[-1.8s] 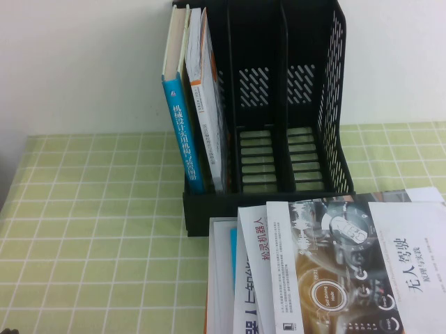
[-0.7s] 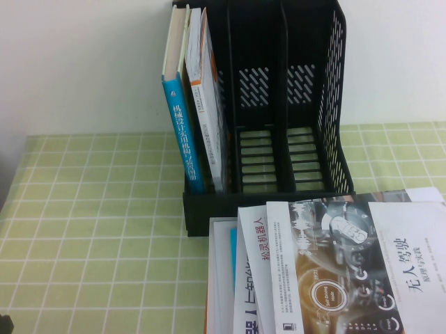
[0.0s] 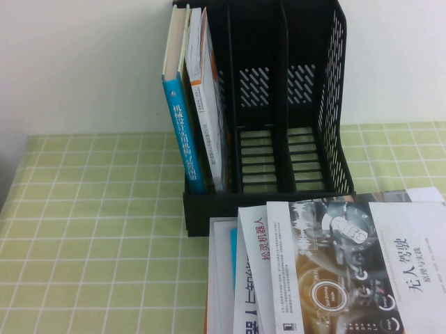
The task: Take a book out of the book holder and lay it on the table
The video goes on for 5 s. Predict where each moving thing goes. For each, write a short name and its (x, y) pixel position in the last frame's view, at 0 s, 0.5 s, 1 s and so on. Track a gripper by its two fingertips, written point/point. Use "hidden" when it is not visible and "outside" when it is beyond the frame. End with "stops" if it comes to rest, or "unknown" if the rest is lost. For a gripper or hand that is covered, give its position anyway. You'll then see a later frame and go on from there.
white and orange ROS2 book: (208, 99) (208, 99) (208, 99) (208, 99) (210, 99) (210, 99) (212, 98) (219, 82) (226, 67) (241, 64) (299, 98)
robot's left gripper: outside outside (7, 182)/(7, 182) (92, 106)/(92, 106) (173, 63)/(173, 63) (183, 54)/(183, 54) (185, 65)/(185, 65) (185, 65)/(185, 65) (183, 65)/(183, 65) (143, 47)/(144, 47) (100, 145)/(100, 145)
robot's right gripper: outside outside outside (403, 185)/(403, 184) (269, 155)/(274, 152) (205, 101)/(229, 92) (200, 108)/(225, 100) (215, 119)/(236, 112) (197, 74)/(205, 72) outside (337, 75)/(340, 66)

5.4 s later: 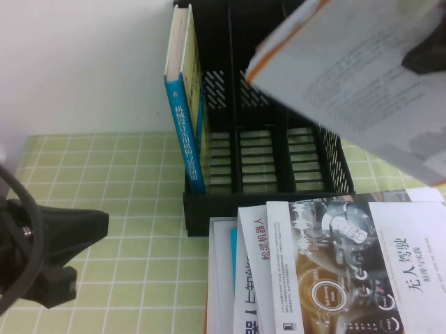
white and orange ROS2 book: (383, 73) (380, 207) (373, 230) (365, 252) (361, 266) stops
robot's left gripper: (102, 222)/(102, 222) (104, 223)/(104, 223) (105, 224)/(105, 224) (110, 237)/(110, 237) (75, 253)/(75, 253) (68, 305)/(68, 305) (67, 325)/(67, 325) (67, 327)/(68, 327) (15, 306)/(15, 306) outside outside
robot's right gripper: (409, 66)/(413, 53) (386, 201)/(387, 189) (355, 301)/(356, 289) (347, 306)/(354, 265) outside/(309, 309) (391, 295)/(391, 294) outside outside stops

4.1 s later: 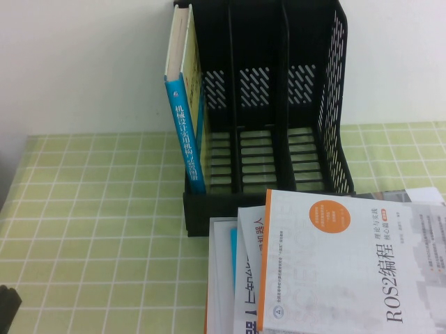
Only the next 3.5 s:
robot's left gripper: (2, 306)/(2, 306) outside outside stops

